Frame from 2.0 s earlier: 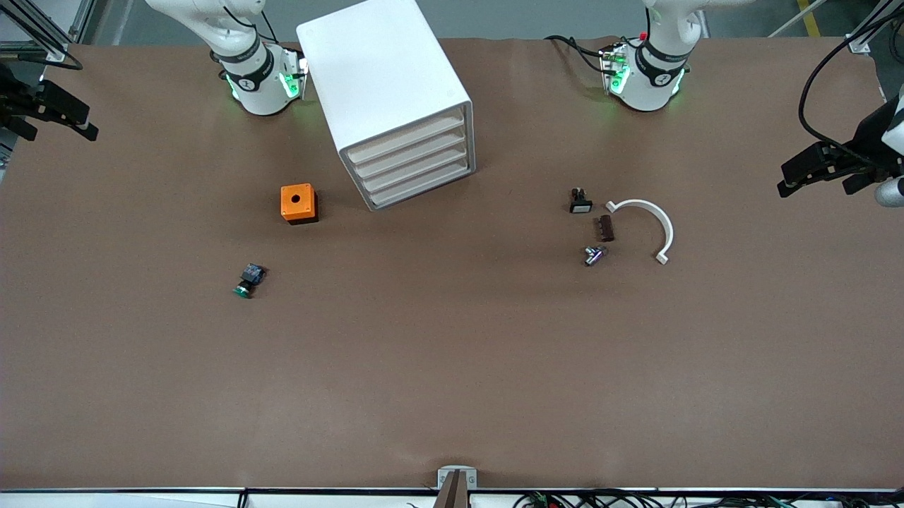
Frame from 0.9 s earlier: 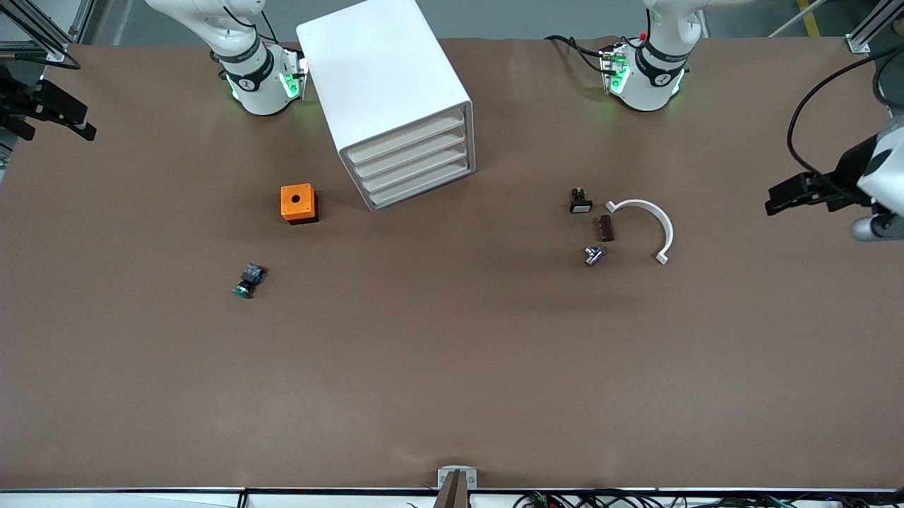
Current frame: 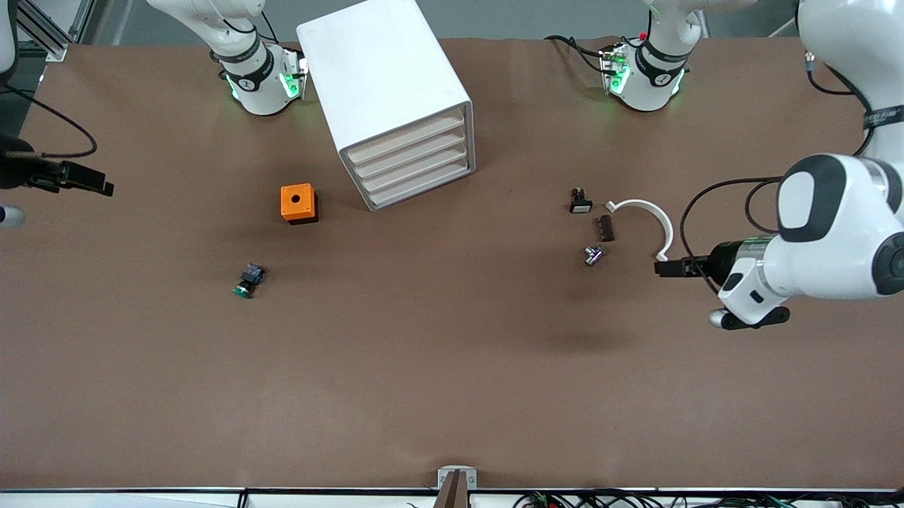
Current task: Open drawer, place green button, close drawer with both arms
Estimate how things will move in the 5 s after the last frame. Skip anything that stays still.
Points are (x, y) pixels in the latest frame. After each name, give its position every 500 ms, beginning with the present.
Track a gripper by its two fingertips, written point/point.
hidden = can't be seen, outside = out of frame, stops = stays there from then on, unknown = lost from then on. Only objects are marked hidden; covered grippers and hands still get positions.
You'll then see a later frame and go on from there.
robot's left gripper: (656, 269)/(696, 264) (593, 282)/(629, 265) (555, 276)/(586, 249) (508, 266)/(532, 232) (478, 256)/(492, 218) (461, 243)/(468, 206) (457, 218)/(459, 188) (455, 198)/(455, 172) (452, 179)/(452, 166) (450, 168)/(450, 155) (449, 160)/(449, 148)
robot's right gripper: (61, 188)/(110, 191) (81, 213)/(126, 222) (146, 237)/(184, 253) (189, 251)/(221, 269) (204, 257)/(233, 277) (218, 260)/(245, 279) (232, 265)/(258, 283) stops

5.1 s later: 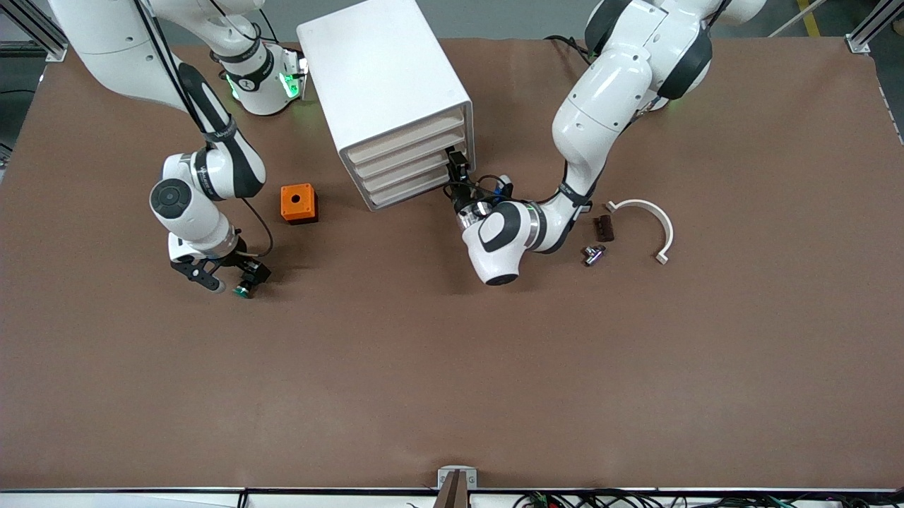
green push button: (250, 281) (247, 282) (262, 279) (282, 273) (323, 256) (355, 240) (384, 224) (413, 209) (434, 201) (444, 201) (448, 198)
white drawer: (403, 154) (403, 154) (403, 154) (405, 159) (413, 175) (423, 193) (425, 197) stops
robot's left gripper: (448, 158)/(448, 146) (445, 151)/(446, 144) (446, 151)/(446, 148) (451, 160)/(451, 157) (459, 184)/(459, 181) (471, 208)/(471, 202) (473, 215)/(473, 207) (480, 241)/(485, 214) (485, 249)/(502, 215) (502, 269)/(527, 238) (514, 297)/(541, 269)
robot's right gripper: (235, 263)/(262, 278) (244, 269)/(256, 276) (262, 266)/(274, 275) (284, 256)/(295, 268) (330, 242)/(339, 256) (364, 223)/(371, 239) (404, 197)/(411, 212) (432, 186)/(438, 201) (441, 188)/(447, 202) (450, 187)/(456, 201) (453, 184)/(460, 198)

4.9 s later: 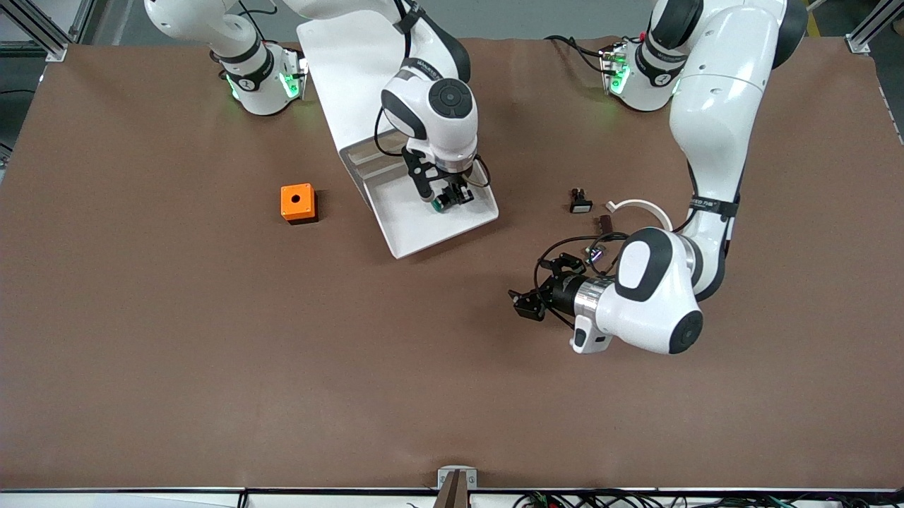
white drawer: (427, 200) (427, 200) (427, 200) (427, 200) (427, 200) (427, 200) (427, 200) (427, 200) (425, 199) (420, 190) (412, 173)
robot's left gripper: (511, 292)/(538, 263) (522, 309)/(549, 282) (525, 321)/(553, 294) (530, 320)/(560, 294) (507, 311)/(542, 288) (479, 296)/(513, 273) (459, 278)/(494, 259) (446, 264)/(481, 247) (436, 252)/(470, 237) (423, 239)/(458, 225) (411, 220)/(445, 208)
robot's right gripper: (453, 185)/(460, 199) (455, 179)/(466, 202) (420, 179)/(452, 205) (307, 193)/(352, 208) (158, 187)/(212, 189) (85, 176)/(139, 174) (87, 181)/(141, 179) (91, 189)/(145, 187) (88, 188)/(141, 187) (83, 194)/(135, 193) (72, 201)/(125, 202)

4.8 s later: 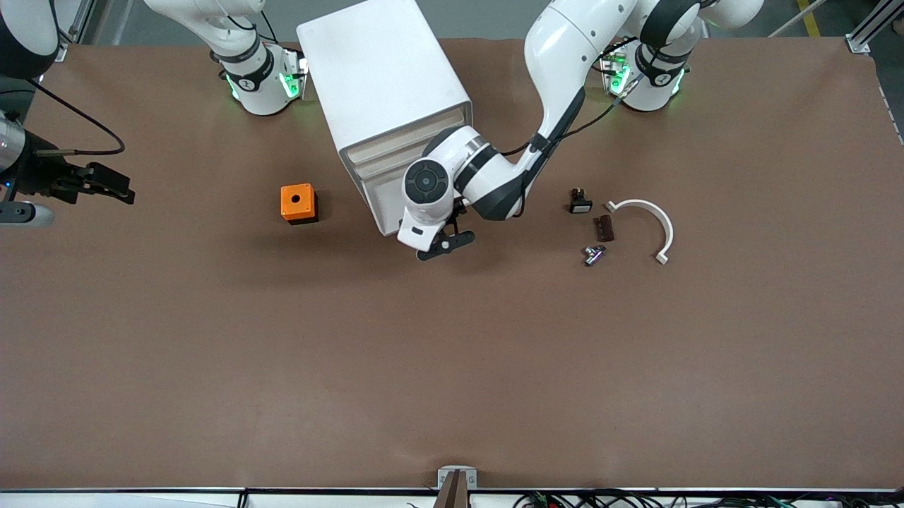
white drawer: (415, 179) (408, 165) (405, 159) stops
robot's left gripper: (416, 230)/(450, 216) (410, 212)/(444, 199) (403, 198)/(435, 185) (395, 189)/(427, 176) (394, 189)/(427, 176) (392, 197)/(426, 183) (402, 222)/(438, 203) (461, 274)/(492, 245) (526, 313)/(552, 279) (540, 320)/(565, 286) (544, 321)/(571, 289)
robot's right gripper: (78, 198)/(131, 198) (62, 200)/(116, 201) (18, 190)/(78, 192) (19, 175)/(79, 177) (27, 161)/(87, 162) stops

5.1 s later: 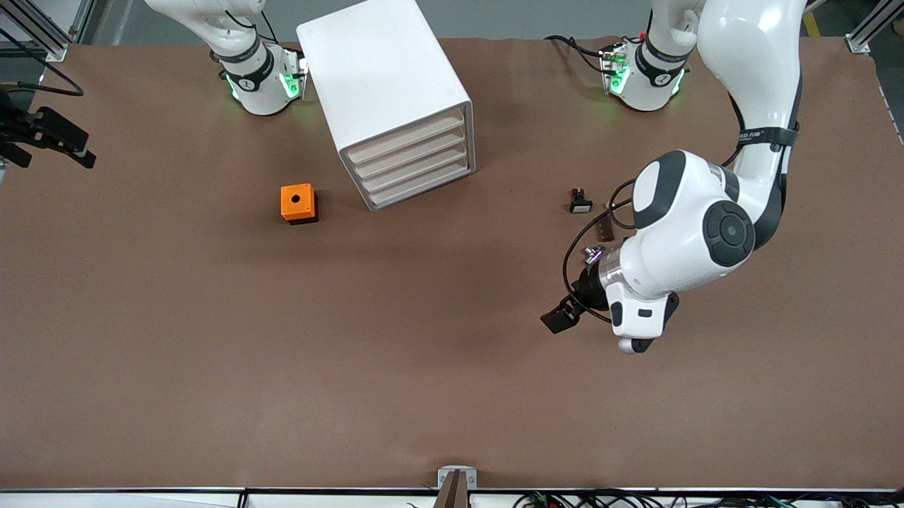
robot's left gripper: (545, 320)/(574, 289) (592, 281)/(632, 262) (650, 232)/(699, 227) (702, 200)/(749, 201) (719, 194)/(768, 195) (759, 198)/(813, 198) (781, 201)/(840, 201) (776, 200)/(835, 201) (775, 211)/(831, 210) stops

